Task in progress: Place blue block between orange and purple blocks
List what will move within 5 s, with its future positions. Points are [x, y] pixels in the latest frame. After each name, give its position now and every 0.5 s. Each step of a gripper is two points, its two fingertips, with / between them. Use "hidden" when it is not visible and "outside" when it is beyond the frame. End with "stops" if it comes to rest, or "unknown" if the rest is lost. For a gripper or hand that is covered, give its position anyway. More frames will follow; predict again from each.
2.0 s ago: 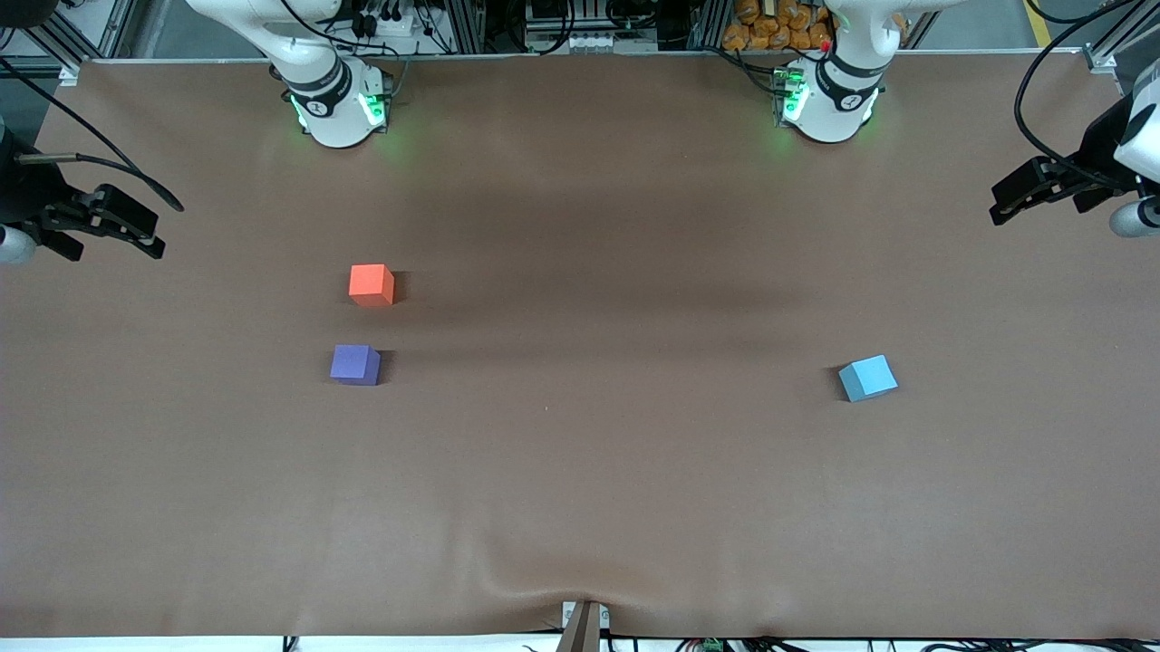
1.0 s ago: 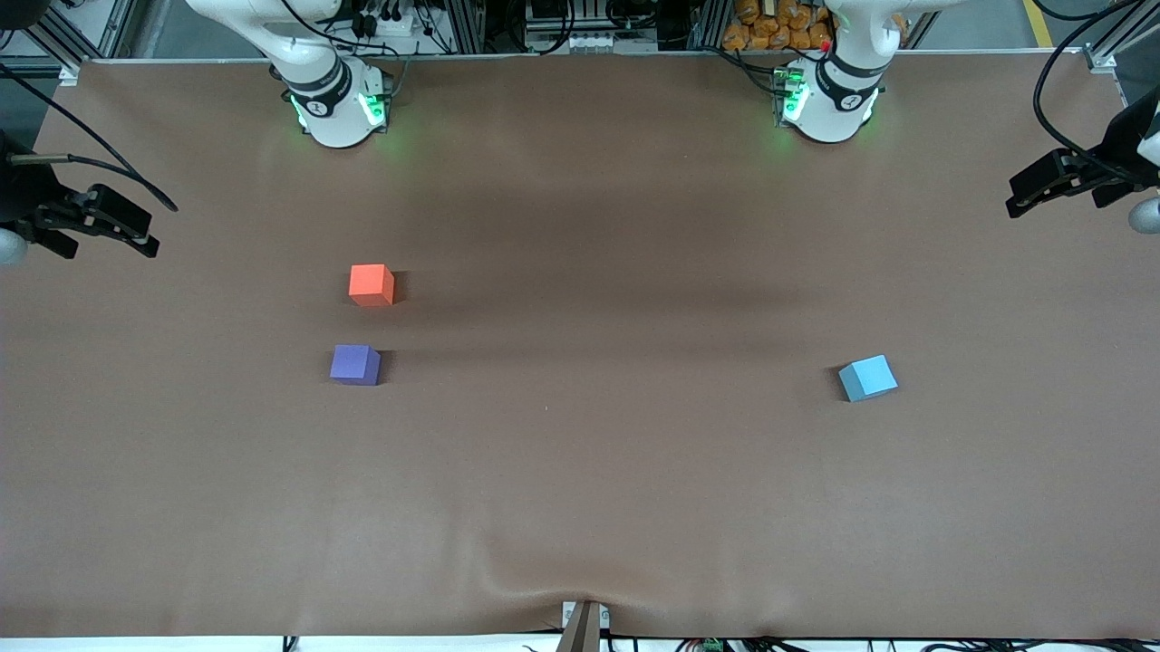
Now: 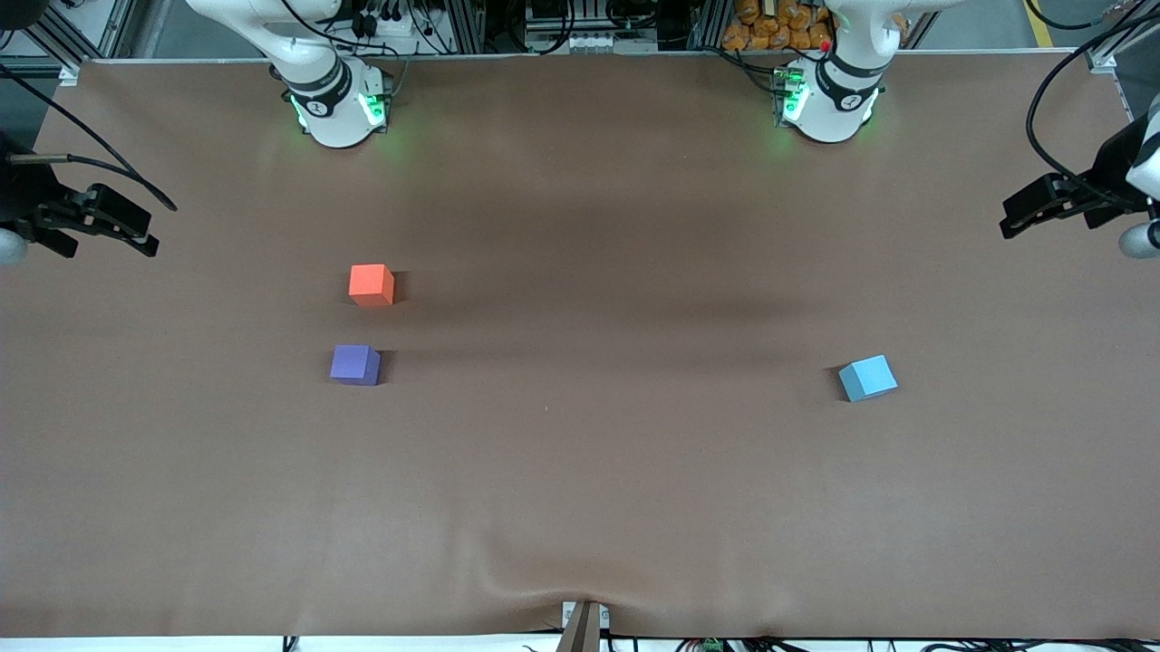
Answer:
light blue block: [868, 379] [868, 379] [868, 379] [868, 379] [868, 379] [868, 379] [868, 379] [868, 379] [860, 382] [802, 387] [697, 361]
robot's left gripper: [1007, 233]/[1084, 223] [990, 252]/[1064, 242] [964, 290]/[1032, 282] [941, 378]/[1000, 367] [915, 391]/[964, 378] [855, 390]/[901, 374] [852, 387]/[896, 371] [846, 388]/[889, 372] [844, 387]/[872, 377] [796, 394]/[828, 388] [650, 352]/[684, 355]

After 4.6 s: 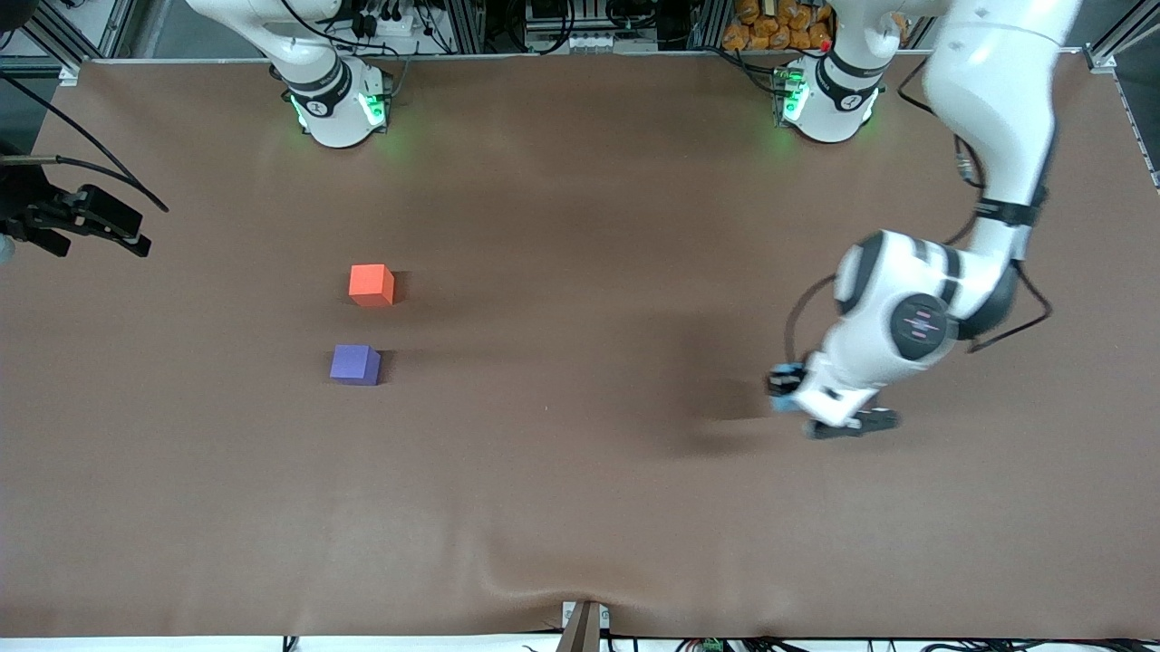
light blue block: [792, 388] [681, 356] [575, 327] [533, 322] stops
robot's left gripper: [774, 390]/[806, 385] [630, 346]/[663, 350] [549, 321]/[580, 329] [512, 316]/[549, 325] [530, 328]/[587, 334] [754, 319]/[822, 302] [954, 305]/[1027, 288] [996, 260]/[1075, 246] [1014, 250]/[1092, 235] [1015, 245]/[1094, 230] [1023, 233]/[1102, 218]
robot's right gripper: [71, 250]/[146, 250] [71, 250]/[146, 251] [78, 252]/[151, 252] [147, 294]/[213, 292] [193, 305]/[257, 308] [321, 311]/[382, 317] [457, 329]/[509, 336] [496, 319]/[544, 325] [504, 316]/[552, 324] [510, 312]/[556, 320] [517, 318]/[545, 323]

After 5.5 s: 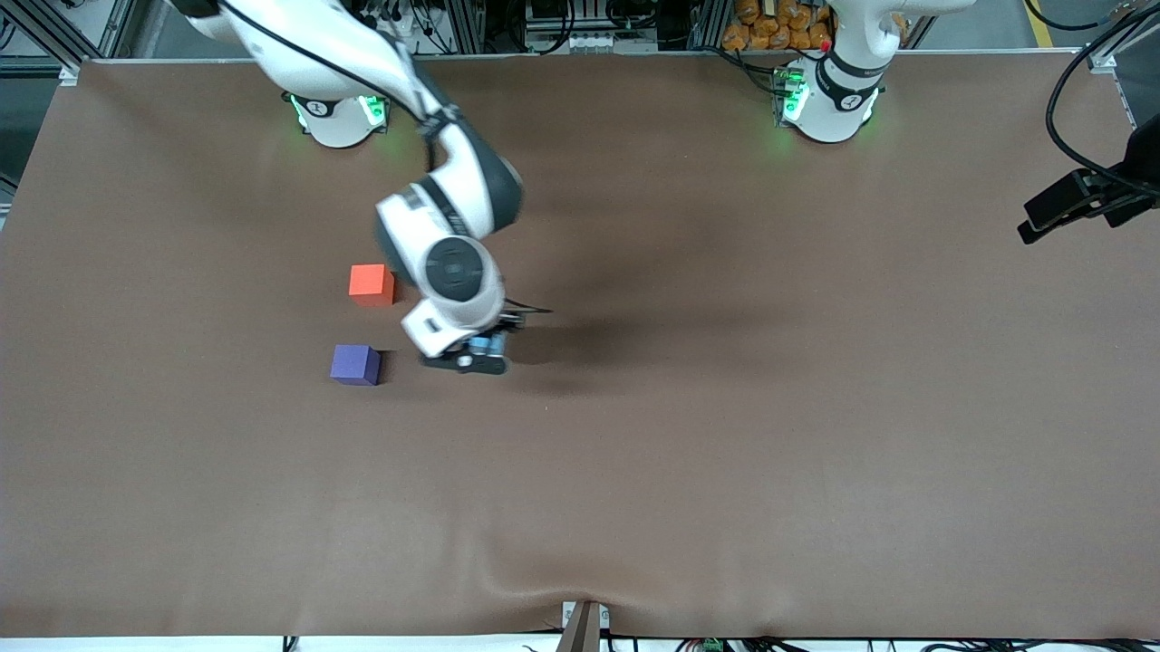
light blue block: [486, 335] [399, 326] [357, 321] stops
robot's left gripper: [1027, 237]/[1105, 221] [1027, 251]/[1104, 234] [991, 237]/[1065, 224] [980, 207]/[1056, 195] stops
robot's right gripper: [464, 324]/[494, 328] [364, 310]/[397, 310] [332, 311]/[363, 312] [334, 313]/[364, 313] [334, 311]/[364, 311] [334, 314]/[363, 314] [338, 315]/[366, 315] [341, 317]/[369, 317] [345, 320]/[373, 320] [331, 317]/[377, 317] [302, 337]/[356, 337]

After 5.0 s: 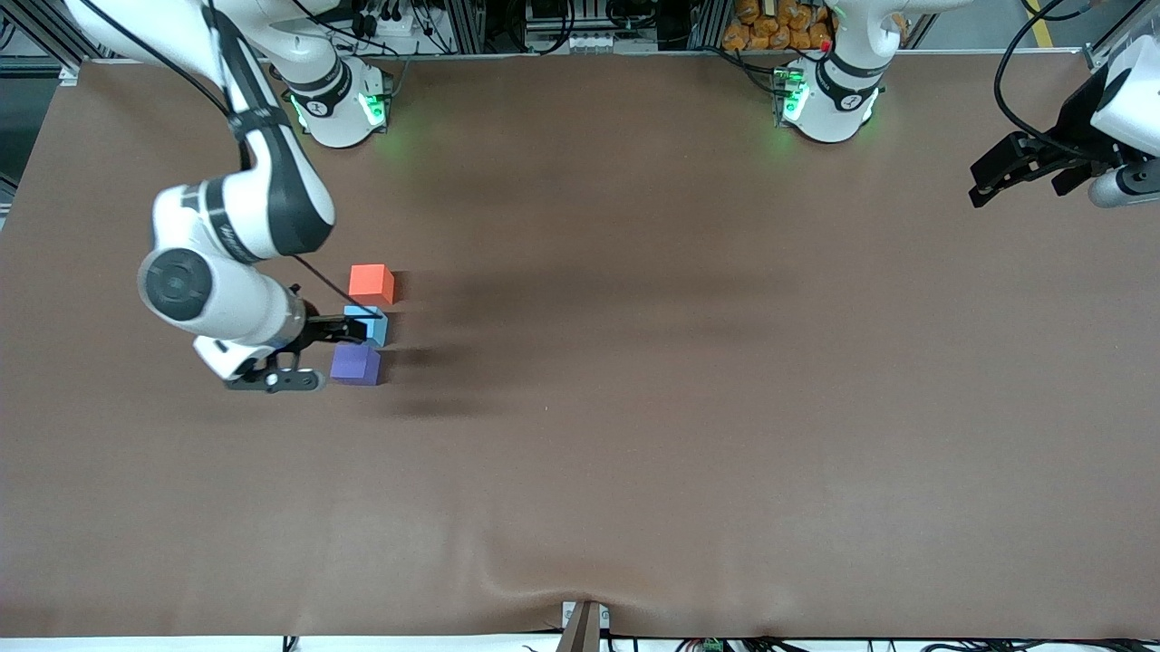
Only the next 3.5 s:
robot's left gripper: [976, 201]/[1052, 189] [977, 201]/[1053, 189] [977, 201]/[1053, 189] [977, 201]/[1053, 190] [976, 200]/[1051, 188] [978, 200]/[1053, 189] [1001, 202]/[1078, 190] [995, 205]/[1073, 193]
robot's right gripper: [301, 338]/[355, 339] [226, 333]/[291, 336] [128, 298]/[200, 307] [86, 256]/[158, 267] [73, 239]/[145, 250] [54, 230]/[127, 244] stops

